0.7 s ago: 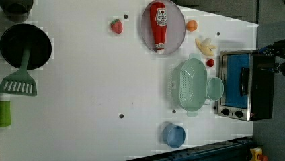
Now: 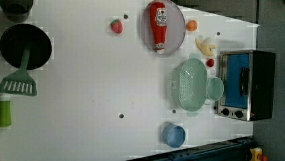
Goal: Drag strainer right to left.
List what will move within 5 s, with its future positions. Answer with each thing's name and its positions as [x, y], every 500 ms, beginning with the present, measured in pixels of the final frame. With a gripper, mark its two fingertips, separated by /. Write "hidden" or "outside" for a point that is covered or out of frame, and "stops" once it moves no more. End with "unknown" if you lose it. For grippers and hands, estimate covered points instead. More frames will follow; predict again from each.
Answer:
green oval strainer: [189, 85] [189, 85] [189, 85] [189, 85] [188, 85] [185, 85] [176, 85] [156, 88] [139, 91] [128, 90] [117, 89]
black robot gripper: outside [219, 86]/[232, 106] [201, 80]/[209, 100] [185, 75]/[188, 94] [179, 77]/[180, 96] [175, 78]/[176, 98] [165, 77]/[167, 98] [144, 80]/[145, 100] [125, 82]/[127, 102] [112, 82]/[113, 103] [99, 82]/[100, 104]

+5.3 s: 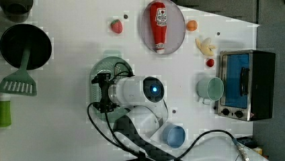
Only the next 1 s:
black robot gripper: [92, 82]/[94, 105] [89, 80]/[91, 102] [108, 77]/[115, 101]

